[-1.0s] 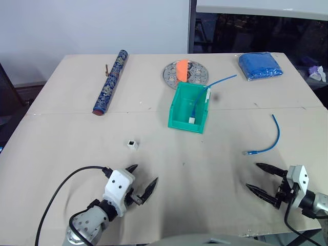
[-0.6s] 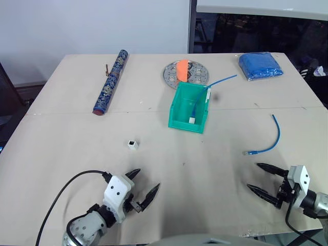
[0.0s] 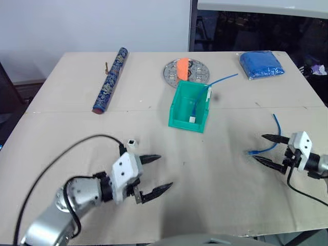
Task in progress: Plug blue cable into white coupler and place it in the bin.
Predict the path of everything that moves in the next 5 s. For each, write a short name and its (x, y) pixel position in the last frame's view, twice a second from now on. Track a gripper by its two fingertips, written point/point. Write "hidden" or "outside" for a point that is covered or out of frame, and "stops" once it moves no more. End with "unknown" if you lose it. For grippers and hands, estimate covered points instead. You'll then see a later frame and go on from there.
blue network cable: (272, 143) (279, 148) (219, 148) (221, 149) (221, 146) (225, 140) (238, 132) (239, 129) (242, 126) (244, 126) (242, 128)
left gripper: (161, 156)/(173, 182) (165, 153)/(173, 183) (163, 145)/(171, 172) (181, 148)/(185, 171) (190, 147)/(192, 161) (196, 150)/(198, 153) (209, 148)/(211, 151) (205, 147)/(208, 154) (170, 142)/(184, 157) (114, 143)/(139, 150) (132, 136)/(142, 138)
right gripper: (261, 136)/(253, 156) (251, 150)/(251, 154) (192, 150)/(192, 158) (227, 142)/(221, 162) (239, 145)/(231, 168) (236, 150)/(229, 172) (217, 143)/(212, 157) (213, 138)/(211, 142) (216, 135)/(215, 139) (219, 134)/(218, 137) (218, 136)/(216, 139)

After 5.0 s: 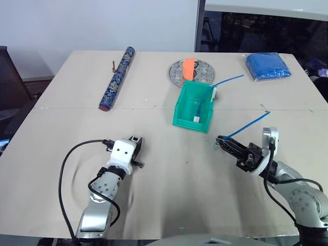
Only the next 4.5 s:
blue network cable: (242, 128) (223, 113) (215, 118) (211, 120) (212, 121) (214, 122) (202, 120) (204, 112) (202, 72) (193, 91)
small white coupler: (135, 140) (185, 151) (188, 151) (189, 151) (190, 150) (190, 151) (187, 152) (182, 145) (184, 104) (183, 115)
left gripper: (132, 136)/(142, 138) (190, 149)/(192, 157) (193, 150)/(195, 158) (194, 149)/(196, 157) (194, 149)/(196, 157) (193, 150)/(195, 158) (191, 149)/(193, 157) (194, 148)/(193, 165) (166, 122)/(180, 141) (158, 112)/(176, 128)
right gripper: (218, 136)/(216, 139) (196, 137)/(195, 142) (191, 141)/(190, 146) (189, 143)/(188, 148) (189, 144)/(189, 149) (191, 144)/(190, 150) (186, 144)/(186, 150) (183, 133)/(182, 138) (186, 91)/(184, 95) (226, 53)/(207, 62)

